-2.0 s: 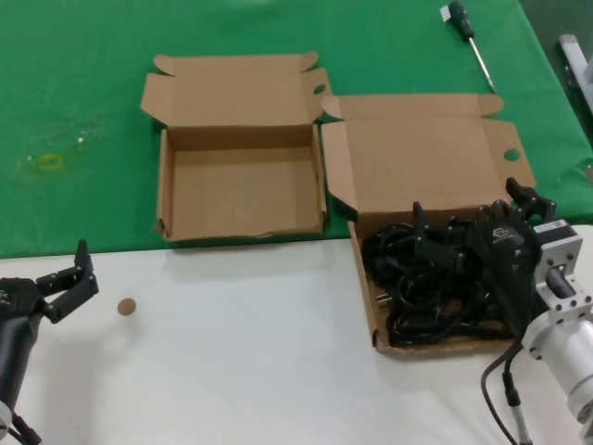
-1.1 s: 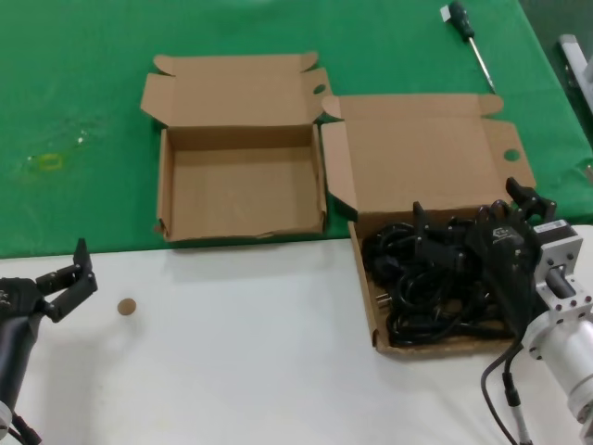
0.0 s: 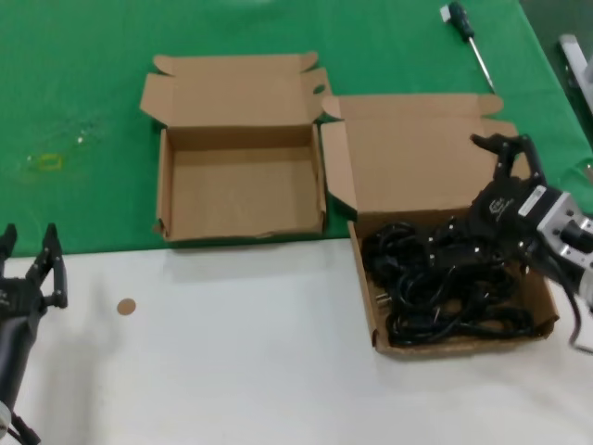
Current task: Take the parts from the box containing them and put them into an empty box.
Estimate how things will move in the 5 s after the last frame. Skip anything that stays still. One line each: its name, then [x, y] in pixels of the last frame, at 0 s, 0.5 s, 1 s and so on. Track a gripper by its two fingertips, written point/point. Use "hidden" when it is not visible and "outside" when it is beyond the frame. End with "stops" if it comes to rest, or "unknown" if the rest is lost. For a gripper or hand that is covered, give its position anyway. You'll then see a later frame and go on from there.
black power cord: [437, 267] [437, 267] [437, 267] [437, 267] [437, 267] [437, 266] [435, 260] [437, 231] [386, 213] [323, 198] [259, 183]
robot's left gripper: [11, 234]/[58, 231] [29, 231]/[42, 230] stops
robot's right gripper: [415, 221]/[476, 141] [435, 260]/[433, 161] [497, 289]/[452, 206] [485, 295]/[438, 221] [483, 275]/[446, 218] [473, 279]/[451, 245] [463, 273]/[455, 259] [469, 238]/[464, 227] [410, 198]/[407, 187] [319, 197]/[317, 186] [263, 186]/[261, 176]

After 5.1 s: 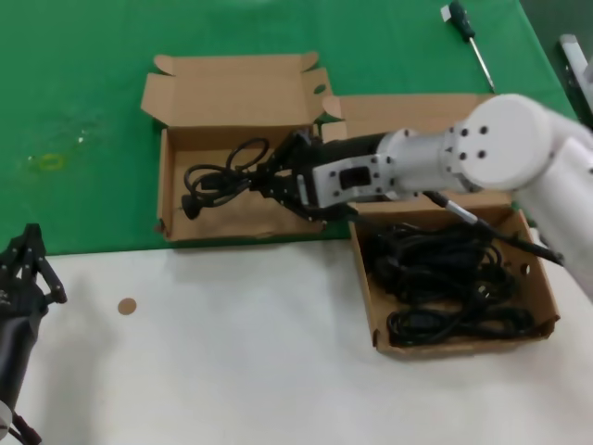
black power cord: [246, 180] [246, 167] [249, 175] stops
robot's left gripper: [32, 230]/[40, 230] [32, 230]/[40, 230] [32, 230]/[40, 230] [32, 230]/[40, 230] [31, 230]/[40, 230] [23, 232]/[48, 230] [6, 236]/[63, 233] outside/[79, 239] outside/[83, 241] stops
robot's right gripper: [258, 186]/[255, 175] [252, 174]/[250, 164] [256, 176]/[253, 160] [267, 178]/[262, 143] [282, 181]/[275, 117] [278, 194]/[285, 108] [280, 197]/[314, 111] [302, 196]/[361, 124] [345, 198]/[421, 146] [404, 207]/[490, 179] [417, 210]/[505, 187]

